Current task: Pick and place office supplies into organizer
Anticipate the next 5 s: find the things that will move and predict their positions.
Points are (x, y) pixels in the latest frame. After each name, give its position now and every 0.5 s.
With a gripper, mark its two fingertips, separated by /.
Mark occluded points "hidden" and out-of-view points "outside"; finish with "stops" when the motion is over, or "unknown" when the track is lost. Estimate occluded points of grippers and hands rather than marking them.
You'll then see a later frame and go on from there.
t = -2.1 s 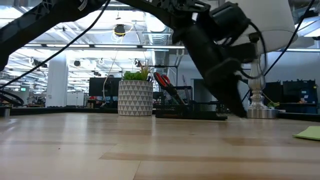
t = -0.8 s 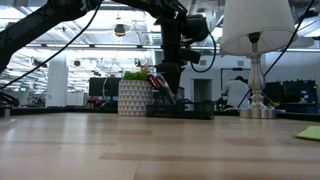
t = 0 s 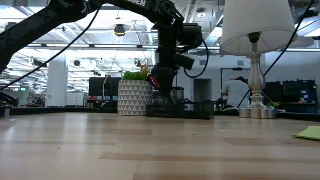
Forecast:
robot's left gripper: (168, 93)/(166, 96) (169, 95)/(167, 97) (223, 60)/(221, 44) (302, 25)/(310, 10) outside outside outside outside outside outside outside

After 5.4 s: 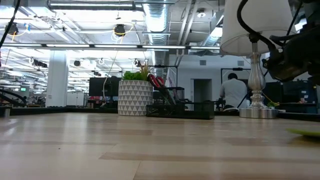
green sticky note pad: (311, 132) (297, 129) (226, 100) (196, 83) (199, 100) (201, 114) stops
robot's left gripper: outside outside outside outside outside outside outside outside outside (67, 5)/outside (65, 39)/(50, 30)
robot's right gripper: outside outside (235, 94)/(235, 94) (205, 79)/(205, 79) (206, 94)/(208, 94) (200, 65)/(204, 68) outside outside (271, 10)/(267, 18) (281, 37)/(274, 44) (277, 44)/(273, 52)

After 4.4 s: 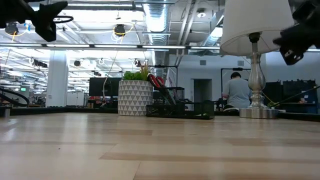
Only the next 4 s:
robot's left gripper: (67, 1)/outside (65, 38)/(51, 28) (65, 40)/(50, 31) stops
robot's right gripper: (280, 34)/(274, 40) (277, 44)/(273, 52) stops

